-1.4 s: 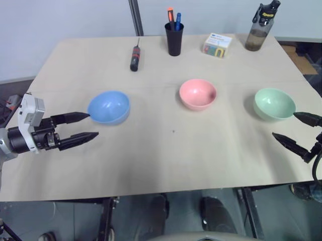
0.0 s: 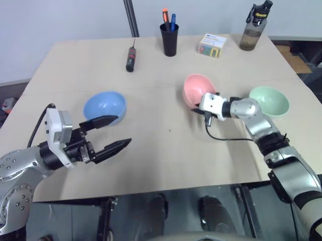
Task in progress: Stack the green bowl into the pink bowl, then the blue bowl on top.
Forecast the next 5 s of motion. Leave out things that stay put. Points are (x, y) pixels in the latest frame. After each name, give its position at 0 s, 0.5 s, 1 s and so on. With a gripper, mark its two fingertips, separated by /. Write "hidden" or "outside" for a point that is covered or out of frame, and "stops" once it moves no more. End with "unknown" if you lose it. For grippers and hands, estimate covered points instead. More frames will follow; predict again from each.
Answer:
pink bowl: (199, 91) (191, 108) (188, 117) (188, 117) (188, 117) (188, 117) (187, 115) (187, 114) (187, 114) (191, 114) (191, 114)
green bowl: (270, 102) (270, 102) (270, 102) (271, 100) (208, 95) (186, 109) (185, 111) (186, 111) (186, 111) (191, 111) (191, 111)
blue bowl: (105, 108) (106, 107) (109, 107) (106, 107) (106, 107) (106, 107) (104, 108) (104, 107) (96, 104) (153, 68) (193, 84)
left gripper: (119, 117)/(132, 139) (126, 113)/(138, 135) (136, 109)/(146, 132) (146, 106)/(153, 132) (139, 113)/(150, 134) (112, 104)/(132, 118) (96, 102)/(123, 115) (99, 109)/(112, 116) (102, 110)/(108, 115) (161, 88)/(167, 92) (184, 103)/(188, 110)
right gripper: (195, 104)/(191, 110) (210, 106)/(203, 119) (257, 97)/(241, 113) (257, 103)/(249, 110) (199, 105)/(193, 112) (187, 98)/(178, 121) (200, 88)/(188, 118) (212, 94)/(200, 123) (215, 97)/(203, 126) (225, 102)/(211, 129) (249, 111)/(229, 136)

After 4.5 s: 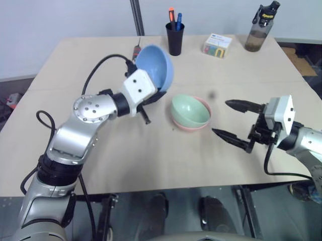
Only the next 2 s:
blue bowl: (153, 68) (193, 84) (194, 106) stops
left gripper: (161, 88)/(167, 92) (184, 103)/(188, 110) (190, 84)/(188, 108) (164, 88)/(173, 106) (151, 97)/(163, 114)
right gripper: (225, 102)/(211, 129) (249, 111)/(229, 136) (251, 115)/(229, 139) (247, 118)/(226, 139) (256, 116)/(239, 136)

